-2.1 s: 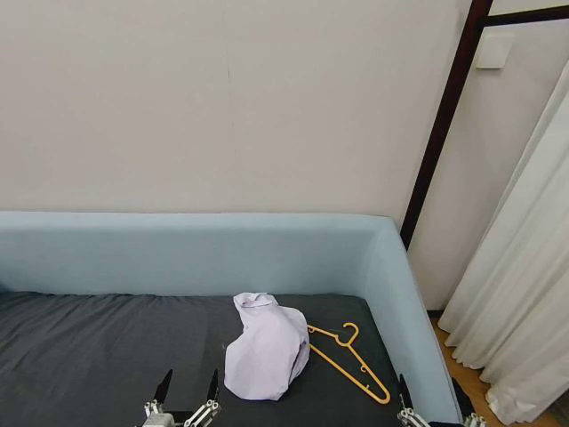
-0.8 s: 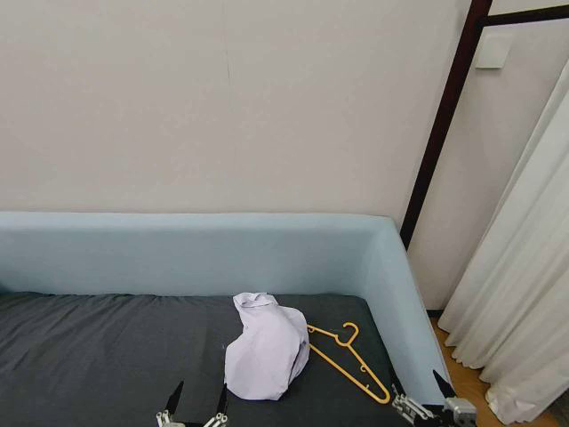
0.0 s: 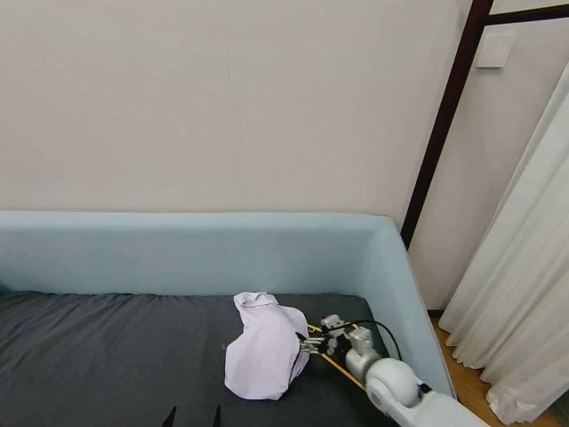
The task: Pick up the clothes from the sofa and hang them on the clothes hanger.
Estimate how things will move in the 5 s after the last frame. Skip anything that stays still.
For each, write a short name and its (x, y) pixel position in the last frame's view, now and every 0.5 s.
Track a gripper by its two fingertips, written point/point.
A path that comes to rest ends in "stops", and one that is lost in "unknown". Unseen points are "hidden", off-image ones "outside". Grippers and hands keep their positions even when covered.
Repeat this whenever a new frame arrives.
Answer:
lavender shirt: (266, 348) (266, 348) (266, 348) (266, 347) (268, 345) (267, 347) (267, 346) (269, 344) (271, 325) (259, 267) (241, 254)
robot's left gripper: (176, 410)/(216, 408) (171, 413)/(212, 408) (166, 419)/(208, 414) (163, 415)/(204, 408) (162, 415)/(204, 407) (162, 416)/(204, 408) (163, 416)/(204, 408) (162, 416)/(203, 407) (162, 413)/(203, 405) (163, 405)/(204, 396) (157, 401)/(198, 391)
robot's right gripper: (321, 318)/(296, 331) (296, 330)/(273, 343) (284, 338)/(273, 345) (284, 346)/(283, 346) (282, 319)/(282, 319) (286, 329)/(283, 331) (295, 340)/(280, 348) (285, 340)/(284, 341) (283, 302)/(282, 303) (262, 187)/(262, 187) (219, 105)/(219, 105)

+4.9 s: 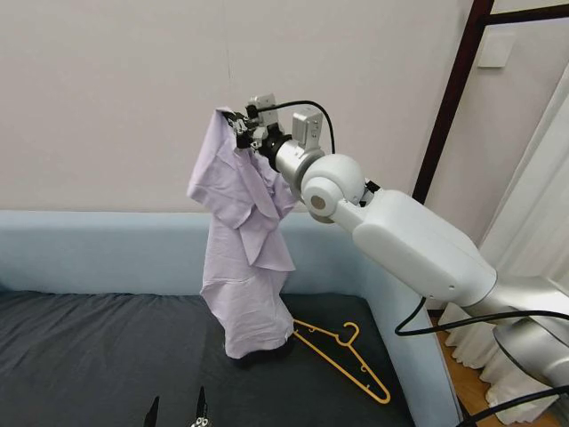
lavender shirt: (244, 237) (231, 321) (267, 376) (269, 377) (269, 377) (269, 377) (269, 377) (269, 377) (269, 376) (269, 357) (271, 340)
robot's left gripper: (159, 400)/(200, 390) (162, 408)/(203, 398) (168, 413)/(208, 406) (164, 410)/(203, 403) (165, 417)/(205, 410) (155, 423)/(196, 416) (157, 425)/(198, 418) (153, 423)/(194, 413) (152, 420)/(193, 409) (152, 414)/(193, 403) (145, 378)/(184, 368)
robot's right gripper: (227, 113)/(227, 113) (281, 212)/(281, 212) (343, 376)/(343, 376) (355, 383)/(341, 391) (340, 305)/(316, 317) (283, 316)/(265, 333) (274, 327)/(257, 342) (268, 331)/(260, 338) (269, 334)/(269, 334) (273, 256)/(273, 256) (265, 204)/(265, 204)

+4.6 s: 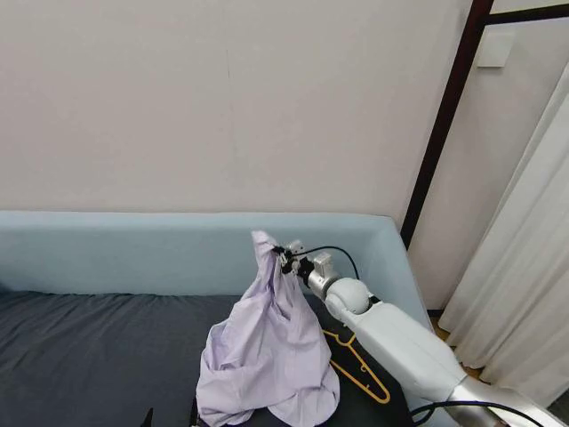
lavender shirt: (269, 351) (272, 337) (275, 323) (282, 322) (286, 327) (284, 328) (285, 329) (285, 329) (286, 329) (286, 329) (288, 315)
robot's left gripper: (152, 410)/(192, 399) (148, 368)/(185, 361) (168, 294)/(189, 297) (215, 292)/(223, 303) (224, 298)/(229, 308) (250, 320)/(252, 334) (251, 340)/(247, 357) (259, 343)/(257, 361) (265, 343)/(265, 355) (262, 339)/(263, 340) (237, 262)/(237, 262)
robot's right gripper: (273, 243)/(273, 243) (266, 206)/(266, 206) (283, 211)/(283, 211) (308, 219)/(308, 220) (302, 231)/(302, 232) (296, 233)/(296, 234) (300, 231)/(300, 231) (298, 232)/(298, 232) (298, 233)/(298, 233) (298, 235)/(298, 235) (329, 230)/(329, 230)

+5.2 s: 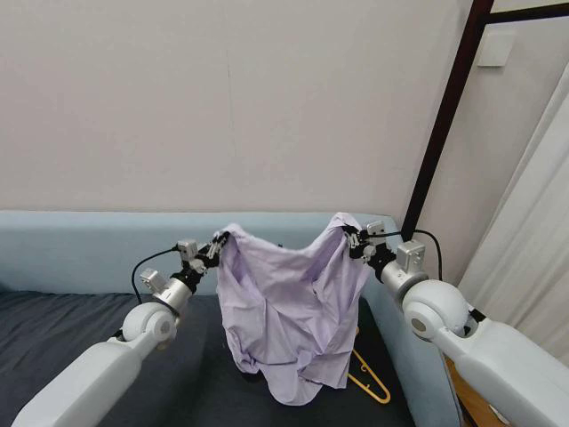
lavender shirt: (290, 305) (276, 268) (282, 341) (283, 351) (284, 359) stops
robot's left gripper: (226, 229)/(227, 229) (200, 214)/(200, 214) (217, 354)/(217, 354) (225, 372)/(225, 372) (224, 368)/(224, 368) (226, 370)/(227, 370) (225, 371)/(225, 371) (225, 377)/(228, 377) (223, 391)/(241, 405) (192, 380)/(217, 388) (199, 390)/(219, 391)
robot's right gripper: (345, 225)/(345, 225) (351, 208)/(350, 208) (326, 351)/(326, 351) (324, 379)/(318, 381) (337, 394)/(316, 410) (350, 390)/(325, 405) (342, 406)/(329, 415) (335, 411)/(334, 412) (339, 398)/(339, 398) (346, 394)/(346, 394) (351, 393)/(351, 393)

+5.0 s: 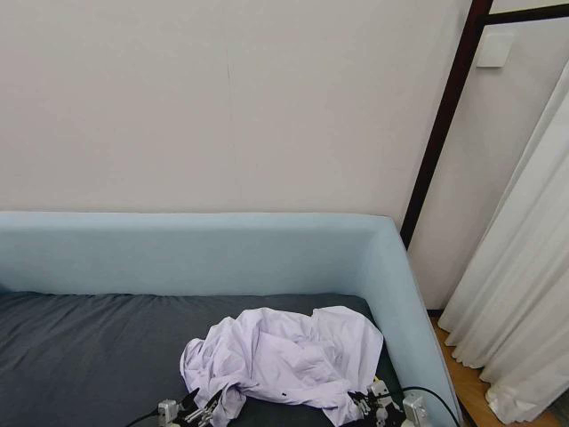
lavender shirt: (284, 359) (284, 359) (283, 330) (282, 300) (281, 270) (278, 222) (256, 204) (242, 275) (255, 352) (256, 355) (259, 356)
robot's left gripper: (199, 390)/(219, 391) (214, 388)/(226, 388) (218, 387)/(219, 387) (216, 360)/(216, 360) (204, 182)/(204, 182) (219, 159)/(219, 159) (163, 129)/(163, 129) (146, 173)/(146, 173) (194, 274)/(194, 274) (197, 286)/(197, 286) (202, 288)/(202, 288)
robot's right gripper: (351, 393)/(351, 393) (350, 394)/(350, 395) (350, 394)/(350, 394) (349, 371)/(348, 371) (357, 197)/(356, 197) (349, 149)/(349, 149) (322, 80)/(322, 80) (318, 147)/(318, 147) (293, 276)/(293, 276) (301, 289)/(300, 289) (337, 299)/(324, 302)

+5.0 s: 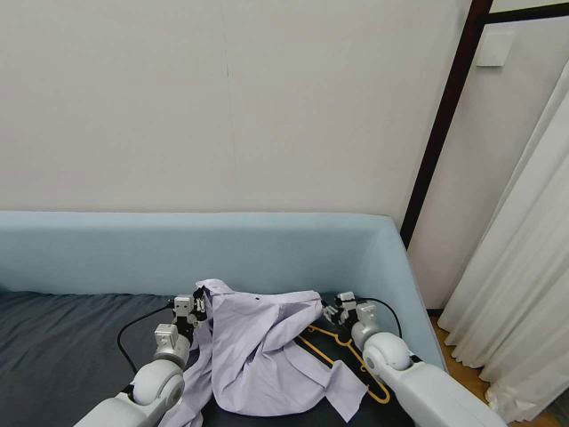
orange clothes hanger: (340, 354) (340, 354) (340, 354) (343, 353) (349, 320) (338, 316) (300, 331) (274, 337) (273, 322) (271, 310) (259, 312)
robot's left gripper: (202, 288)/(202, 288) (211, 290)/(211, 290) (218, 292)/(218, 292) (220, 291)/(220, 291) (217, 291)/(217, 291) (214, 287)/(214, 287) (207, 281)/(208, 281) (209, 287)/(209, 287) (217, 288)/(218, 288) (231, 290)/(231, 290) (212, 275)/(212, 275)
robot's right gripper: (337, 299)/(324, 302) (364, 337)/(342, 347) (365, 353)/(351, 358) (363, 357)/(361, 358) (369, 334)/(368, 334) (371, 308)/(370, 308) (332, 343)/(331, 344) (310, 335)/(309, 337) (320, 327)/(319, 329) (299, 309)/(298, 310) (293, 308)/(292, 309)

